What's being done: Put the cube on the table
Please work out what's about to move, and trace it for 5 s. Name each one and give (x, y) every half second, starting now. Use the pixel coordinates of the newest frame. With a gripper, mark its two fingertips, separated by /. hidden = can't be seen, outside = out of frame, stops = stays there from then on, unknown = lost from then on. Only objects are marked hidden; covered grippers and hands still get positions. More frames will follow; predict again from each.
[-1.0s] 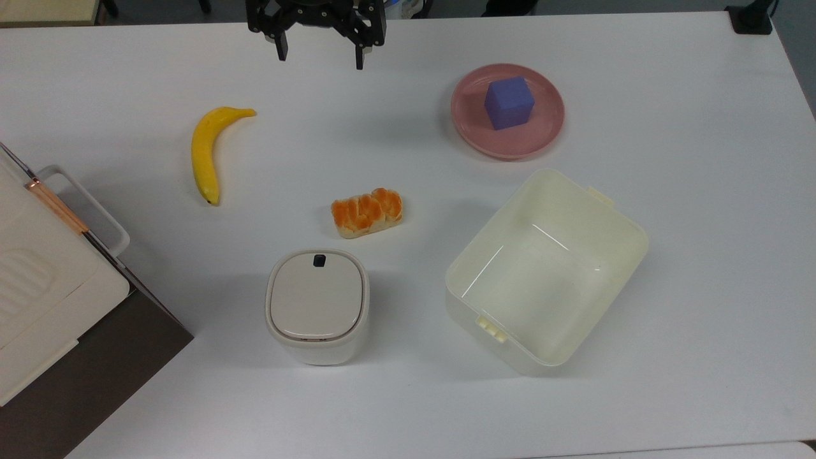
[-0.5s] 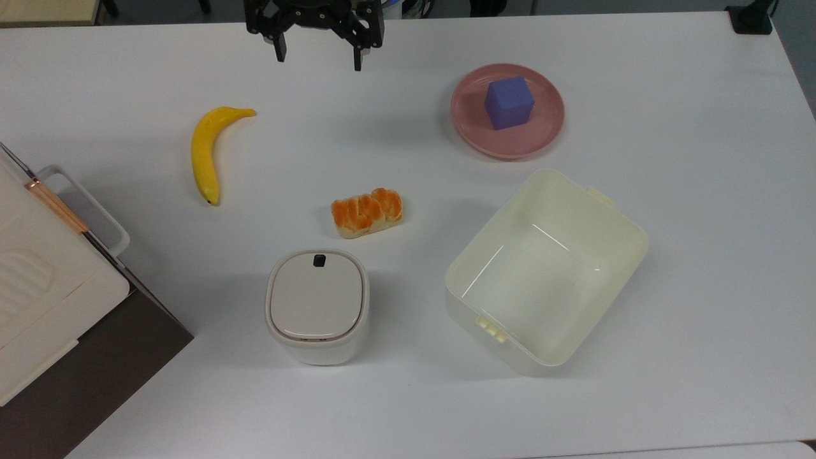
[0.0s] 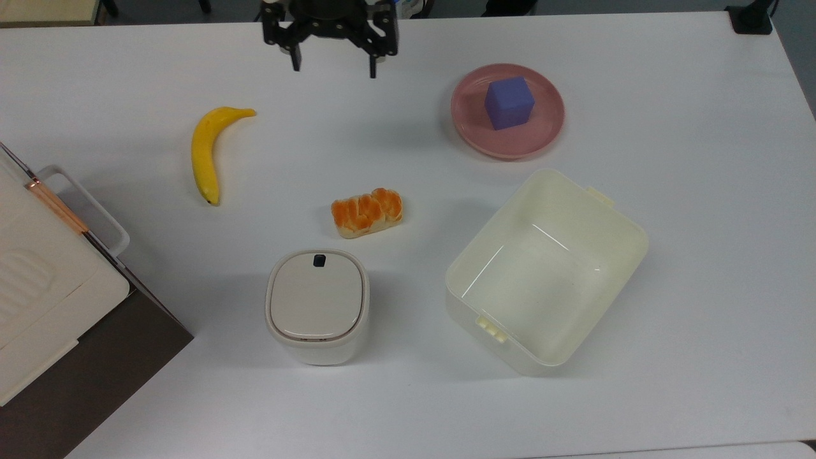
purple cube: (509, 102) (509, 102) (509, 102) (509, 102) (510, 103) (506, 102) (450, 113) (336, 132) (282, 166) (275, 173) (275, 173)
gripper: (300, 66)/(370, 72) (425, 65)/(490, 56) (481, 70)/(534, 55) (483, 86)/(531, 73) (489, 94)/(528, 85) (498, 92)/(524, 87) (440, 95)/(469, 91) (308, 119)/(341, 118) (269, 121)/(328, 123) (247, 93)/(315, 104) (249, 50)/(320, 61)

